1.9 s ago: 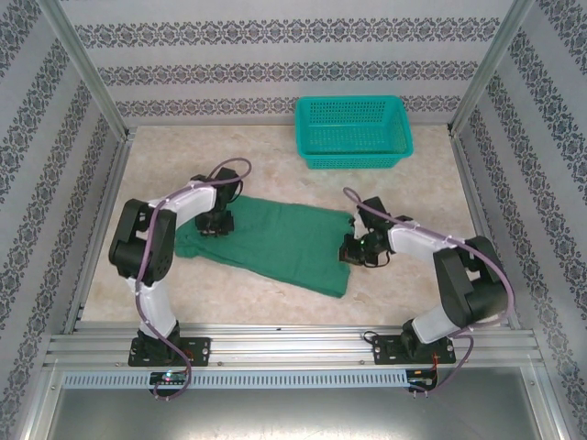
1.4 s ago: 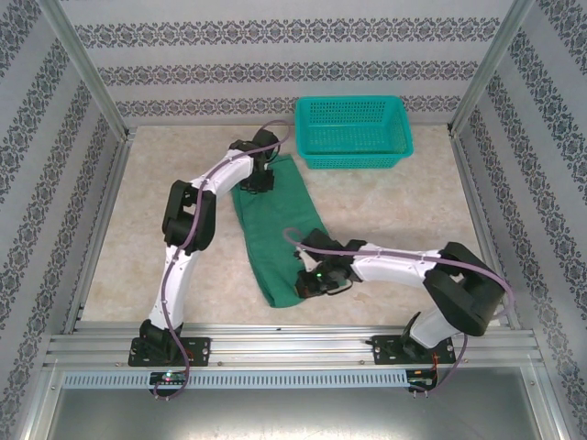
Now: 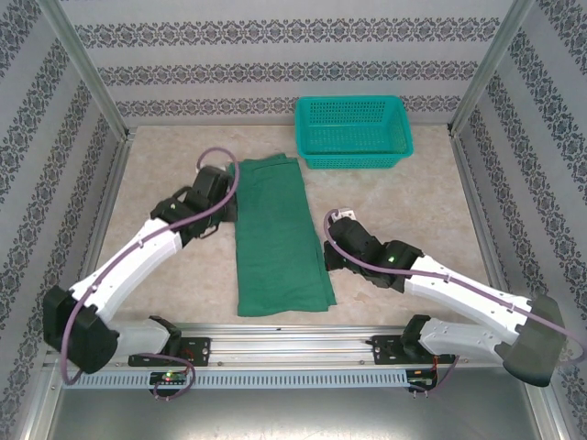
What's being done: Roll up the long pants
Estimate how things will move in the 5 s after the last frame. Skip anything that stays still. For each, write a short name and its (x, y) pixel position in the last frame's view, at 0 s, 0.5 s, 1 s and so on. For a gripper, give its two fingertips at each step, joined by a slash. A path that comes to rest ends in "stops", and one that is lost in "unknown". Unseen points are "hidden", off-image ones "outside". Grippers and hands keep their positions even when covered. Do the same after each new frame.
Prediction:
green long pants: (279, 239) (279, 239) (279, 239) (278, 237) (278, 236) (278, 236) (278, 235) (279, 230) (280, 225) stops
robot's left gripper: (226, 203)/(226, 203) (249, 264)/(267, 273) (254, 276)/(255, 276) (244, 268)/(260, 276) (241, 269)/(261, 280) (265, 295)/(277, 315) (263, 293)/(274, 312) (269, 291)/(270, 293) (283, 276)/(285, 277) (286, 271)/(289, 273) (288, 268)/(291, 269)
robot's right gripper: (330, 245)/(331, 245) (317, 262)/(341, 256) (328, 258)/(329, 258) (306, 248)/(307, 248) (311, 241)/(320, 242) (335, 242)/(354, 247) (338, 245)/(356, 250) (341, 250)/(358, 255) (347, 254)/(360, 257) (339, 249)/(339, 250) (320, 273)/(321, 273)

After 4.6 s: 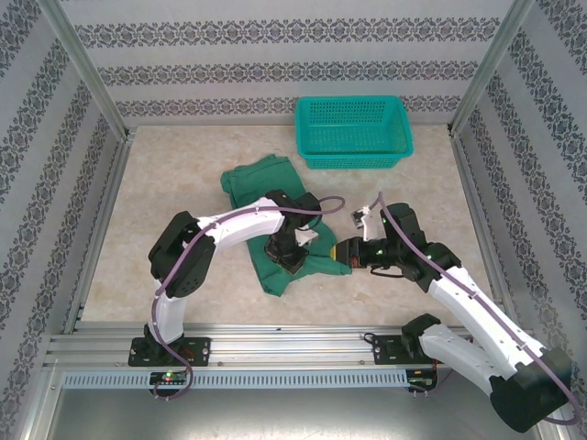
robot's left gripper: (288, 270)/(291, 272) (289, 268)/(292, 270) (284, 268)/(287, 270) (285, 267)/(289, 269) (284, 268)/(288, 270) (280, 267)/(284, 269) (272, 257)/(277, 260) (264, 238)/(270, 242) (265, 251)/(273, 259) (263, 262)/(272, 277) (264, 259)/(272, 281)
robot's right gripper: (332, 254)/(332, 254) (320, 273)/(321, 273) (318, 260)/(318, 260) (300, 282)/(301, 282) (305, 289)/(306, 289) (314, 270)/(314, 270) (309, 259)/(309, 259) (310, 243)/(310, 243) (305, 238)/(305, 238) stops

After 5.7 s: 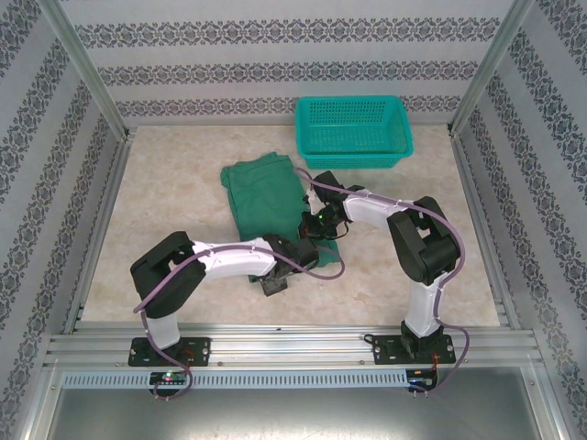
green long pants: (278, 219) (277, 218) (284, 226) (287, 230) (283, 229) (279, 227) (276, 224) (274, 221) stops
robot's left gripper: (261, 259)/(269, 282) (263, 266)/(265, 271) (281, 277)/(282, 279) (300, 269)/(301, 269) (291, 262)/(292, 261) (281, 262)/(283, 262) (254, 245)/(262, 250) (260, 258)/(265, 264) (265, 223)/(273, 232) (275, 252)/(275, 252) (261, 252)/(262, 253)
robot's right gripper: (302, 238)/(303, 238) (302, 237)/(303, 237) (336, 204)/(337, 205) (353, 207)/(354, 208) (333, 223)/(334, 223) (310, 232)/(310, 232) (302, 229)/(302, 229) stops

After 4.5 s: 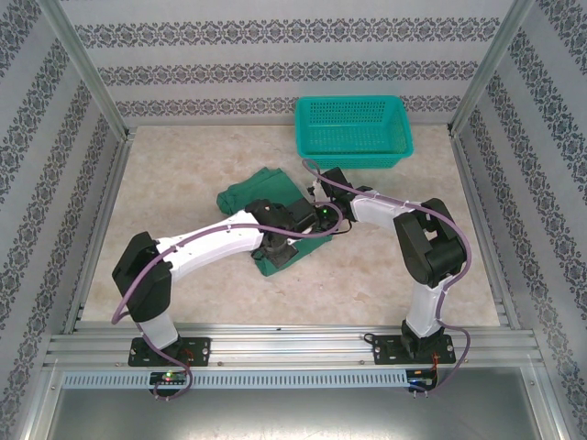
green long pants: (273, 219) (273, 218) (273, 218) (273, 218) (277, 212) (282, 225) (285, 235) (278, 235) (271, 226) (270, 225) (264, 223)
robot's left gripper: (275, 251)/(275, 252) (261, 252)/(262, 253) (270, 252)/(280, 268) (273, 248)/(279, 266) (271, 247)/(272, 250) (273, 253)/(274, 255) (289, 256)/(291, 257) (282, 260)/(283, 259) (279, 250)/(280, 249) (279, 248)/(280, 248) (253, 225)/(262, 228)
robot's right gripper: (302, 228)/(303, 228) (302, 228)/(302, 228) (302, 228)/(302, 228) (302, 228)/(303, 228) (302, 224)/(303, 224) (329, 213)/(330, 213) (344, 212)/(345, 212) (331, 213)/(333, 214) (307, 219)/(308, 219) (289, 216)/(289, 216) (278, 212)/(278, 212)

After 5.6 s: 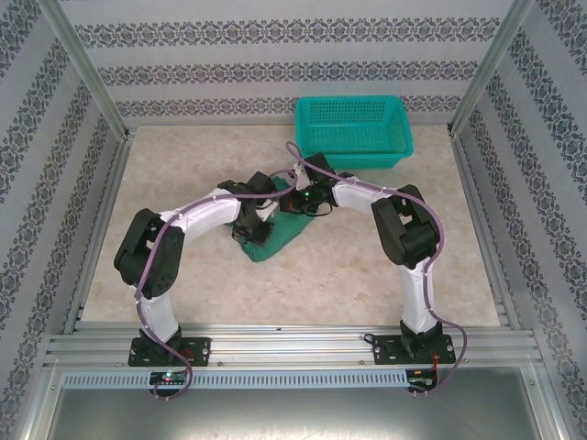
green long pants: (268, 219) (271, 218) (276, 218) (282, 218) (287, 220) (290, 228) (293, 236) (282, 239) (276, 238) (274, 235) (273, 233)
robot's left gripper: (259, 242)/(261, 243) (264, 236)/(280, 250) (264, 238)/(276, 263) (268, 236)/(272, 247) (283, 248)/(285, 252) (298, 259)/(302, 261) (295, 251)/(298, 249) (279, 252)/(282, 250) (266, 261)/(268, 258) (266, 257)/(268, 254) (266, 256)/(268, 253)
robot's right gripper: (281, 210)/(282, 210) (284, 211)/(285, 211) (290, 215)/(291, 215) (291, 214)/(292, 214) (315, 200)/(321, 202) (340, 198)/(349, 202) (327, 202)/(341, 207) (308, 213)/(309, 213) (288, 228)/(303, 229) (280, 216)/(281, 216) (263, 213)/(264, 213)

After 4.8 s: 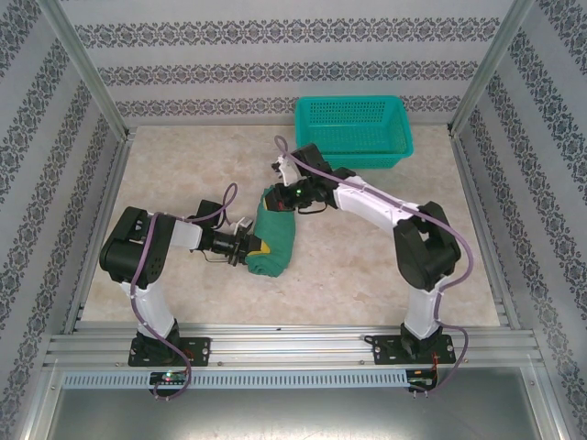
green long pants: (272, 233) (275, 233) (276, 232) (275, 232) (272, 230) (265, 230) (265, 239) (286, 208) (314, 113) (327, 101) (336, 113)
robot's left gripper: (266, 256)/(268, 253) (266, 255)/(267, 252) (266, 254)/(267, 251) (266, 254)/(267, 251) (266, 254)/(267, 251) (264, 251)/(265, 248) (259, 254)/(263, 249) (218, 209)/(228, 207) (231, 226)/(237, 224) (239, 219)/(243, 218) (239, 221)/(243, 220)
robot's right gripper: (266, 206)/(266, 206) (262, 213)/(262, 213) (295, 197)/(308, 200) (284, 225)/(308, 229) (263, 230)/(286, 234) (243, 222)/(263, 231) (254, 231)/(261, 235) (279, 219)/(289, 221) (317, 91)/(325, 98) (345, 113)/(346, 123) (358, 112)/(359, 122)

